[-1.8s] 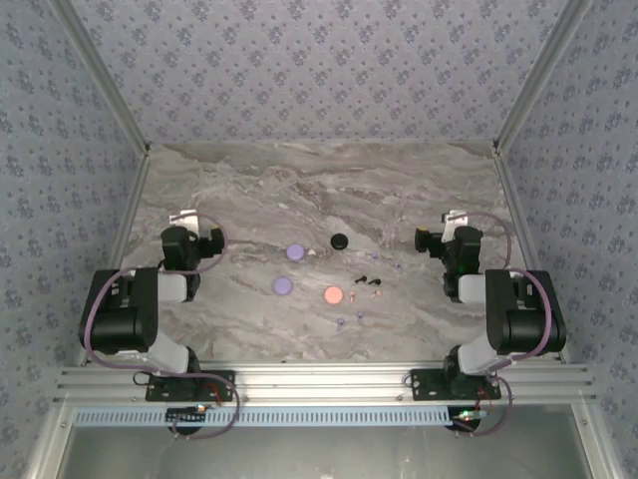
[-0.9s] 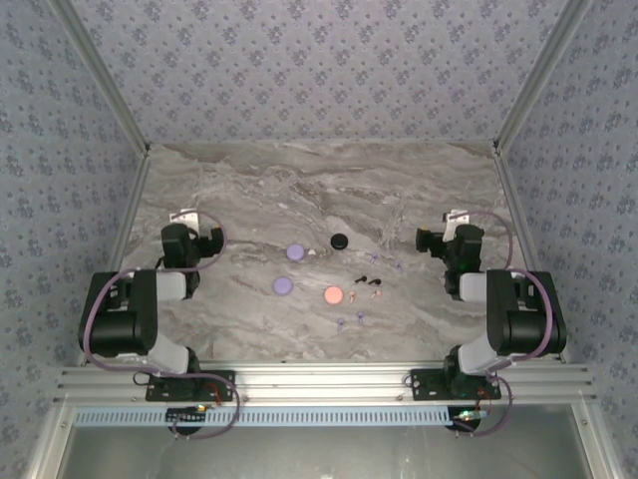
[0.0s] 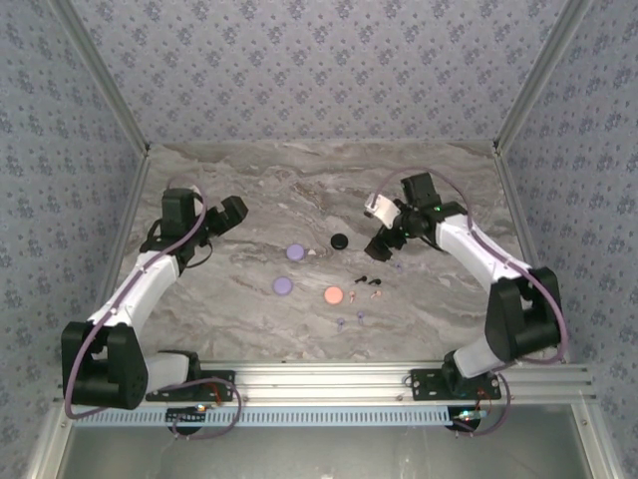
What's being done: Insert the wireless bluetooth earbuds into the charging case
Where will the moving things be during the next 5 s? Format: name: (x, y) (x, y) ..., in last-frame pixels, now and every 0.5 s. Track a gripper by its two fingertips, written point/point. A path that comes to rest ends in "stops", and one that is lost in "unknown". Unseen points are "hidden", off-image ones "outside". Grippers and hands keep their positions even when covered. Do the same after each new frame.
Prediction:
black round charging case: (339, 242) (339, 242) (339, 242) (339, 242) (339, 239) (341, 224) (344, 220) (345, 221) (345, 221) (343, 218) (340, 216)
robot's left gripper: (217, 223)/(241, 206) (214, 236)/(239, 218) (211, 239)/(237, 222) (210, 243)/(237, 225) (210, 245)/(236, 227) (224, 235)/(247, 219) (290, 216)/(305, 209) (330, 218)/(340, 215) (339, 224)/(347, 222) (341, 224)/(345, 223) (335, 217)/(338, 218)
robot's right gripper: (367, 246)/(385, 219) (348, 248)/(345, 217) (343, 250)/(336, 225) (342, 251)/(335, 232) (344, 251)/(338, 235) (343, 245)/(342, 229) (342, 229)/(347, 211) (343, 232)/(350, 213) (340, 230)/(347, 211) (338, 230)/(346, 211) (350, 232)/(367, 200)

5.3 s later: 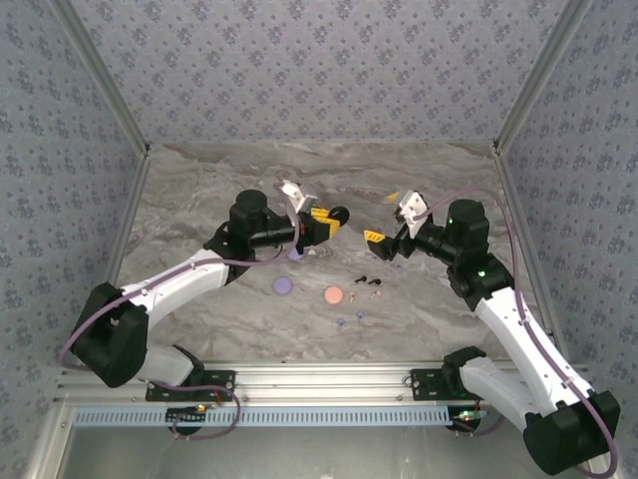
robot's right gripper: (365, 231)/(387, 201) (353, 229)/(372, 198) (349, 226)/(368, 195) (350, 223)/(369, 192) (352, 219)/(372, 188) (377, 221)/(404, 193) (383, 244)/(408, 242) (373, 271)/(396, 273) (369, 279)/(386, 283) stops

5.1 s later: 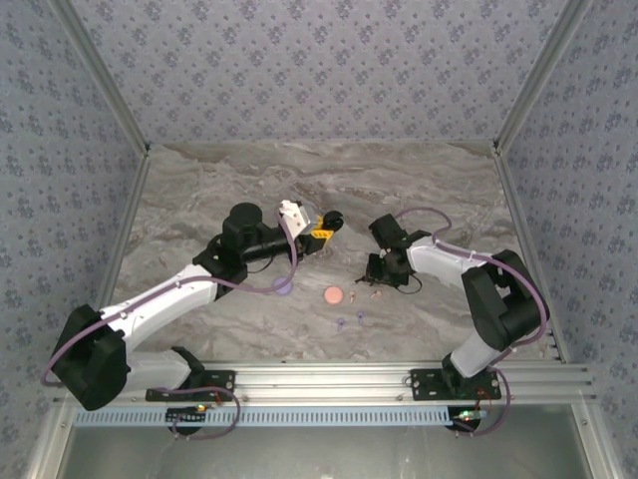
black round charging case: (332, 221) (333, 223) (334, 225) (336, 227) (343, 231) (344, 230) (345, 228) (344, 227) (345, 226) (346, 226) (327, 219)
black earbud: (374, 281) hidden hidden hidden hidden hidden hidden hidden hidden hidden (323, 217)
robot's left gripper: (329, 226)/(331, 231) (328, 227)/(330, 232) (326, 228)/(329, 234) (335, 234)/(337, 239) (341, 238)/(343, 242) (342, 235)/(344, 239) (342, 234)/(344, 239) (342, 233)/(344, 237) (344, 234)/(346, 238) (344, 234)/(346, 238) (331, 228)/(334, 232)
robot's right gripper: (371, 278)/(382, 280) (374, 279)/(381, 281) (373, 275)/(380, 276) (376, 226)/(382, 228) (361, 219)/(368, 220) (355, 220)/(362, 220) (353, 218)/(360, 219) (349, 220)/(356, 221) (351, 222)/(358, 222) (344, 222)/(359, 222) (372, 222)/(389, 224)

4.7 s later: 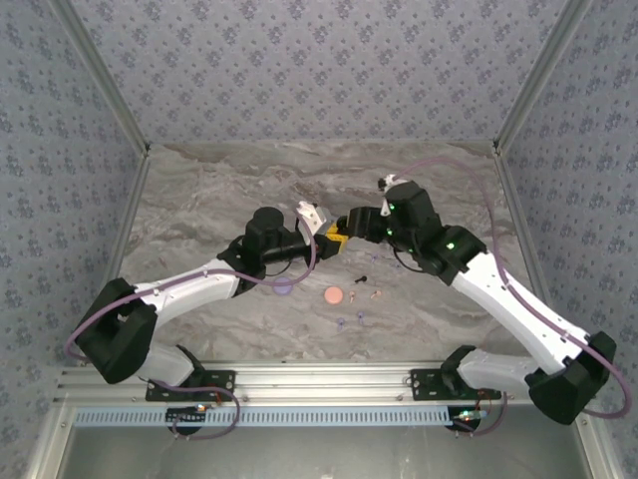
black round charging case: (346, 226) (319, 216) (308, 216) (304, 216) (303, 217) (302, 217) (302, 217) (303, 217) (310, 220) (331, 225) (334, 225)
black earbud: hidden (321, 216) (310, 216) (306, 216) (305, 217) (304, 217) (304, 217) (305, 217) (312, 220) (333, 226) hidden
robot's left gripper: (344, 233)/(346, 237) (314, 221)/(317, 225) (303, 222)/(307, 226) (303, 223)/(306, 227) (302, 223)/(305, 227) (300, 223)/(304, 227) (300, 223)/(304, 227) (300, 223)/(304, 227) (306, 229)/(310, 232) (331, 231)/(334, 235) (334, 232)/(337, 237)
robot's right gripper: (353, 216)/(372, 217) (369, 251)/(385, 253) (358, 275)/(373, 277) (351, 277)/(366, 280) (350, 276)/(363, 278) (348, 275)/(358, 275) (350, 279)/(360, 279) (351, 279)/(358, 278) (351, 240)/(357, 240) (349, 211)/(355, 210) (335, 222)/(341, 219)

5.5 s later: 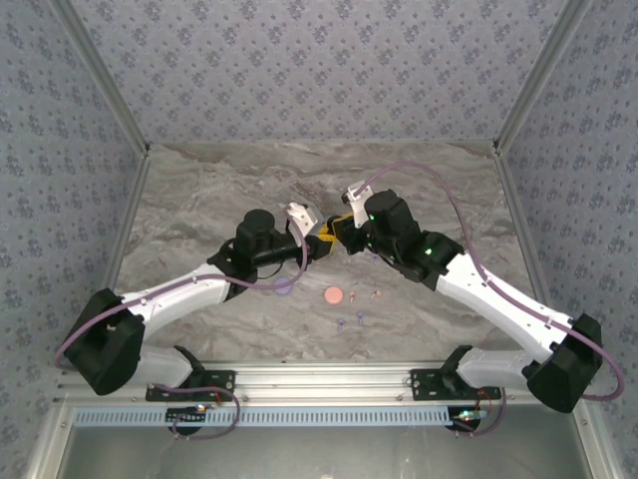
black round charging case: (336, 226) (336, 226) (337, 226) (339, 218) hidden hidden (339, 215) (285, 187) (279, 209) (274, 220) (272, 221)
robot's left gripper: (334, 233)/(337, 237) (334, 234)/(337, 238) (335, 232)/(337, 236) (337, 226)/(339, 230) (341, 222)/(343, 227) (341, 223)/(343, 228) (337, 217)/(339, 221) (284, 192)/(287, 192) (275, 219)/(278, 217) (270, 225)/(278, 220) (247, 201)/(261, 197)
robot's right gripper: (337, 223)/(342, 220) (334, 225)/(340, 222) (335, 220)/(353, 212) (353, 205)/(377, 200) (327, 216)/(344, 208) (332, 220)/(346, 206) (353, 209)/(381, 198) (380, 218)/(408, 225) (370, 215)/(397, 223) (366, 222)/(396, 228) (343, 239)/(376, 234)

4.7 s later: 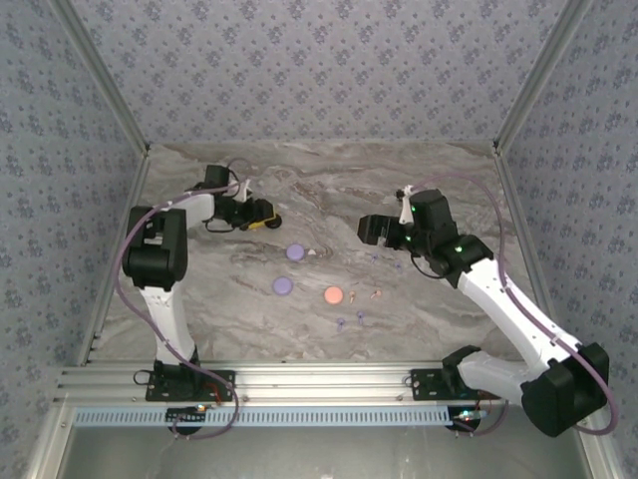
purple round charging case: (295, 251) (295, 251) (295, 251) hidden hidden hidden hidden hidden (319, 208) stops
robot's left gripper: (264, 222)/(274, 216) (234, 195)/(250, 192) (180, 210)/(211, 205) (175, 214)/(208, 208) (175, 214)/(208, 208) (177, 214)/(210, 209) (222, 203)/(244, 203) (275, 201)/(288, 206) (308, 202)/(317, 207) (315, 205)/(321, 208) (318, 206)/(320, 208)
robot's right gripper: (362, 226)/(394, 229) (330, 244)/(360, 234) (291, 252)/(315, 238) (286, 254)/(307, 241) (290, 258)/(306, 248) (292, 257)/(304, 249) (307, 225)/(320, 215) (321, 210)/(333, 196) (320, 209)/(331, 193) (317, 212)/(327, 195) (314, 217)/(330, 193)

